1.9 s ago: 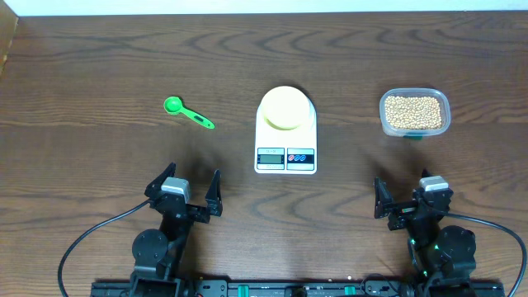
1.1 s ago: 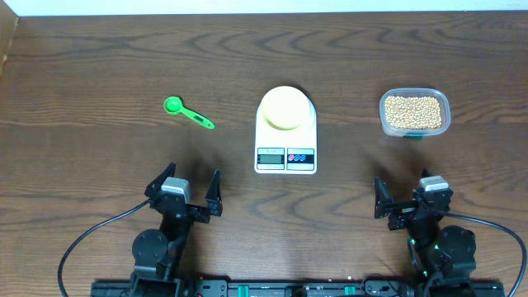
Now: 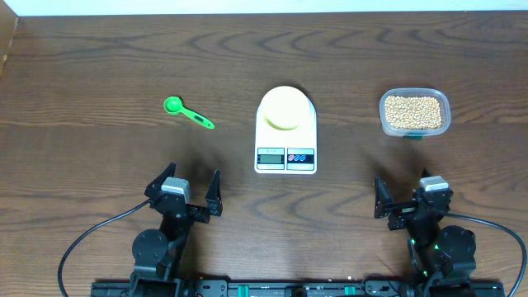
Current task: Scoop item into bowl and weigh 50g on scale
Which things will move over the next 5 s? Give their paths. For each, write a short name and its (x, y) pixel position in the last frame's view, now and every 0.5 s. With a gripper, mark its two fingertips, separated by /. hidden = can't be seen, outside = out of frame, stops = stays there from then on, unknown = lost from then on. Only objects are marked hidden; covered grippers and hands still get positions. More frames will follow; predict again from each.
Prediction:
robot's left gripper: (176, 163)/(218, 172) (176, 163)/(218, 172) (176, 163)/(218, 172) (176, 163)/(218, 172) (172, 158)/(215, 167) (109, 85)/(169, 83) (155, 63)/(205, 65) (151, 77)/(197, 73) (121, 94)/(163, 82) (108, 116)/(144, 101) (128, 112)/(163, 104)
robot's right gripper: (377, 179)/(420, 172) (377, 179)/(420, 172) (377, 179)/(420, 172) (377, 179)/(420, 172) (381, 171)/(426, 164) (428, 103)/(498, 91) (348, 73)/(392, 57) (329, 82)/(366, 68) (357, 64)/(401, 57) (346, 69)/(388, 65) (324, 93)/(363, 88)

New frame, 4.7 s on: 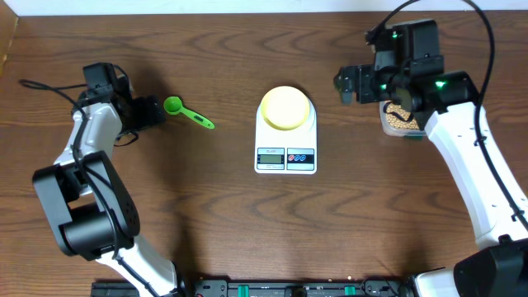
green plastic measuring scoop: (187, 112) (187, 112) (187, 112) (187, 112) (186, 111) (189, 100) (213, 65) (269, 60) (273, 52) (280, 58) (282, 60)
robot's left gripper: (124, 123)/(157, 110) (127, 105)/(161, 98) (138, 105)/(171, 99) (148, 104)/(174, 100) (156, 103)/(167, 102) (167, 100)/(168, 100) (191, 55)/(192, 54) (256, 56)/(257, 55) (246, 51)/(247, 50) (260, 53)/(261, 53) (263, 56)/(264, 56)
robot's right gripper: (336, 80)/(377, 76) (324, 94)/(363, 89) (324, 98)/(364, 92) (325, 98)/(365, 93) (326, 100)/(366, 95) (326, 100)/(366, 95) (313, 78)/(348, 76) (285, 70)/(304, 63) (285, 67)/(304, 59) (288, 65)/(304, 58) (291, 64)/(302, 60)

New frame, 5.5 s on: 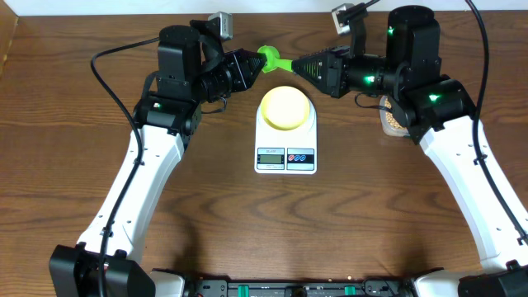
green plastic measuring scoop: (284, 63) (285, 63) (293, 63) (324, 62) hidden hidden hidden hidden hidden hidden hidden
robot's left gripper: (263, 56)/(265, 56) (265, 56)/(266, 56) (261, 56)/(271, 56) (250, 87)/(268, 91) (287, 147)/(309, 164) (295, 150)/(316, 166) (298, 157)/(319, 174) stops
robot's right gripper: (294, 65)/(300, 63) (296, 65)/(299, 64) (297, 66)/(297, 66) (342, 69)/(342, 69) (389, 85)/(389, 85) (394, 94)/(394, 94) (394, 95)/(394, 95) (394, 95)/(394, 95) (394, 94)/(394, 94) (396, 93)/(396, 93) (399, 92)/(399, 92)

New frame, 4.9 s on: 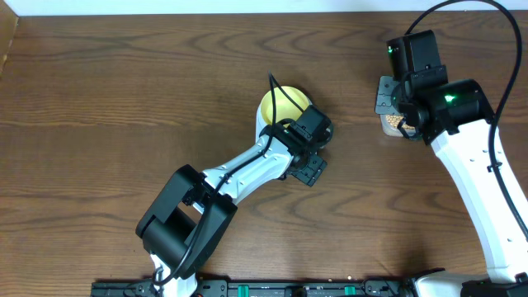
robot's left gripper: (295, 158)/(316, 173) (295, 157)/(316, 173) (300, 140)/(323, 158) (253, 142)/(286, 162) (227, 140)/(264, 157) (234, 146)/(271, 165) stops
robot's right gripper: (399, 92)/(399, 92) (399, 92)/(399, 92) (399, 92)/(399, 92) (415, 108)/(415, 108) (444, 112)/(444, 112) (435, 109)/(435, 109) (421, 112)/(421, 112) (422, 115)/(422, 115) (437, 112)/(437, 112) (437, 122)/(437, 122) (433, 117)/(433, 117)

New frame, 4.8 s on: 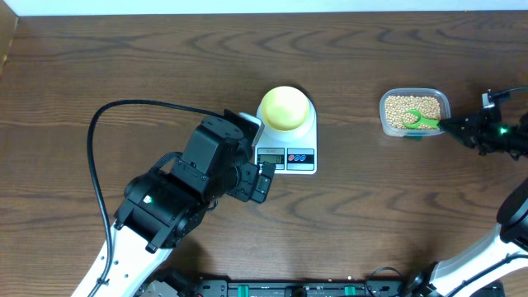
green plastic measuring scoop: (427, 121) (431, 111) (429, 103) (374, 100) (321, 93) (303, 90) (300, 99) (304, 100) (301, 98) hidden hidden
robot's right gripper: (442, 124)/(442, 124) (433, 112)/(433, 112) (444, 110)/(444, 110) (392, 97)/(392, 97) (325, 85)/(325, 85) (311, 85)/(311, 85) (314, 93)/(314, 93) (315, 98)/(315, 98) (305, 98)/(305, 98) (296, 99)/(296, 99) (308, 78)/(308, 78)

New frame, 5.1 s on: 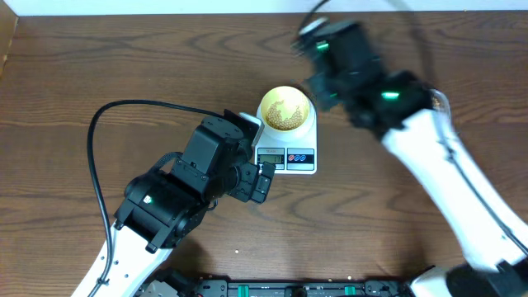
green plastic measuring scoop: hidden hidden (417, 104) (411, 111) (418, 111) (426, 111) (429, 111) (434, 99) (435, 111) (433, 114) (430, 113)
robot's right gripper: (337, 65)/(337, 65) (422, 90)/(422, 90) (412, 97)/(412, 97) (403, 108)/(403, 108) (419, 108)/(419, 108) (428, 108)/(428, 108) (446, 109)/(446, 109) (450, 98)/(450, 98) (450, 111)/(450, 111) (434, 109)/(434, 109) (427, 105)/(427, 105)

